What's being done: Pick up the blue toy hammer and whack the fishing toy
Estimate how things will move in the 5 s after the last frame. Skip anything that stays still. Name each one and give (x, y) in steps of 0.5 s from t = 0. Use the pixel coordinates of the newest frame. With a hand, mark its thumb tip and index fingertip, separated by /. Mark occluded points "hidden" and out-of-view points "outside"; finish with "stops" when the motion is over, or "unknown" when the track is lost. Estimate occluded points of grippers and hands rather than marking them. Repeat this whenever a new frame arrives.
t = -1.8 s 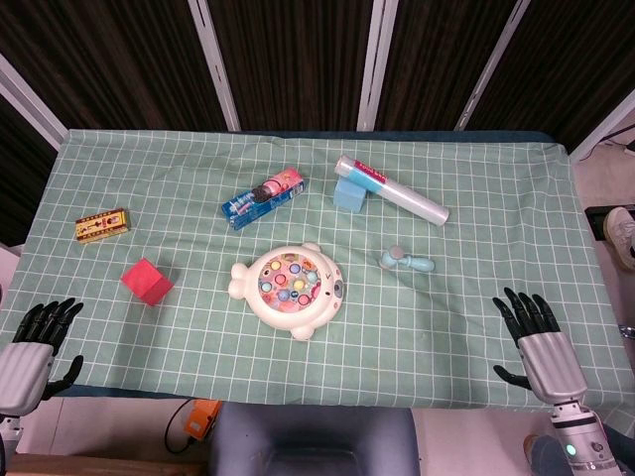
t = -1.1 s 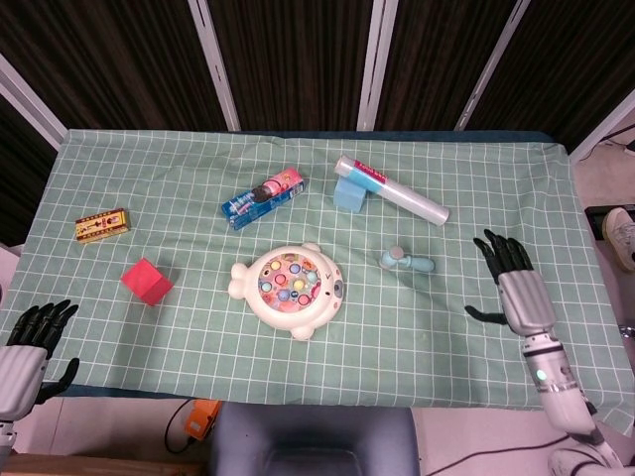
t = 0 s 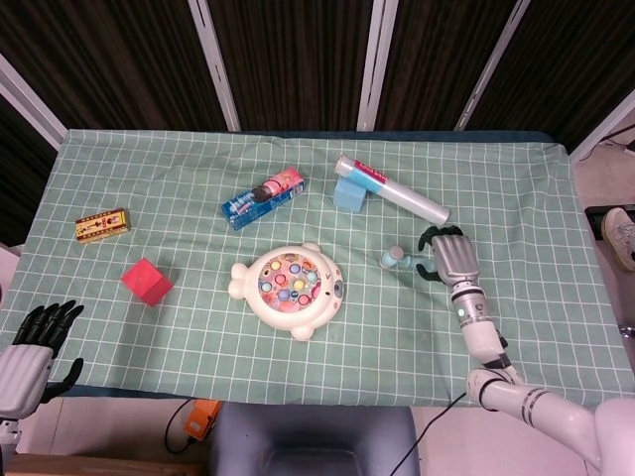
blue toy hammer: (406, 261) (406, 261) (406, 261) (406, 261) (406, 261) (406, 261) (407, 260) (408, 256) (402, 252) (368, 264) (316, 288)
right robot hand: (418, 265)/(420, 249) (409, 267)/(411, 251) (405, 267)/(406, 252) (401, 266)/(403, 251) (399, 265)/(401, 250) (399, 265)/(402, 251) (399, 264)/(403, 252) (399, 259)/(403, 250) (392, 254)/(396, 246) (360, 267)/(362, 258) (312, 292)/(310, 279)

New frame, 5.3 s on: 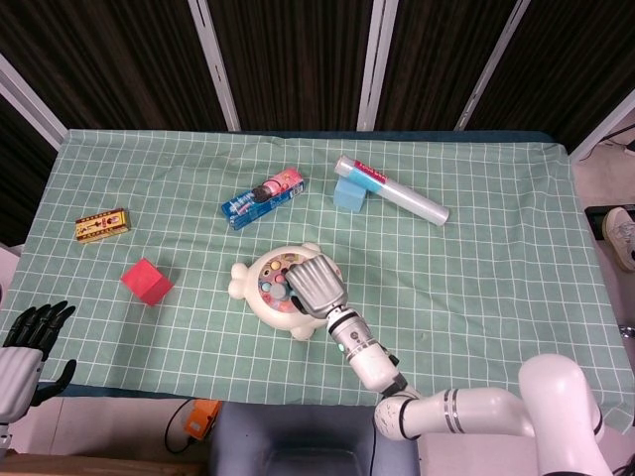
blue toy hammer: (296, 293) (298, 292) (301, 288) (307, 283) (314, 277) (319, 275) (341, 268) (375, 268) (411, 280) stops
right robot hand: (294, 297)/(290, 284) (295, 297)/(291, 284) (298, 293)/(295, 279) (303, 288)/(300, 274) (310, 282)/(307, 268) (316, 280)/(314, 267) (334, 272)/(335, 259) (367, 273)/(369, 261) (403, 285)/(405, 274) (404, 287)/(407, 276) (407, 292)/(408, 278)

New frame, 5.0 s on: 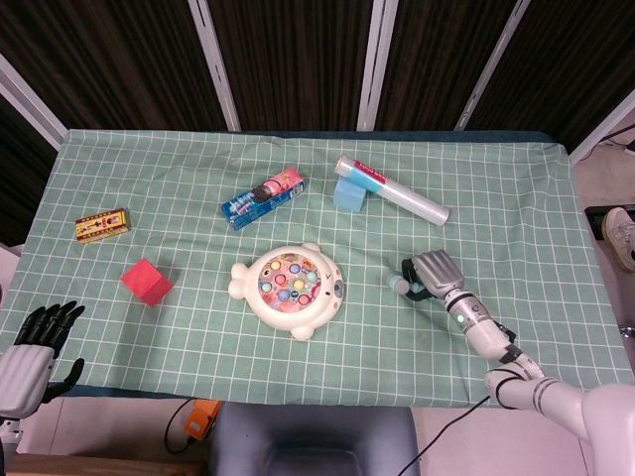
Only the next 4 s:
blue toy hammer: (413, 284) (416, 284) (417, 285) (417, 284) (417, 282) (417, 276) (417, 271) (417, 266) (417, 265)
right robot hand: (407, 292)/(408, 278) (410, 291)/(411, 278) (413, 290)/(415, 278) (412, 289)/(415, 276) (413, 288)/(416, 273) (418, 283)/(420, 266) (418, 277)/(420, 260) (414, 271)/(420, 256) (416, 270)/(423, 255)

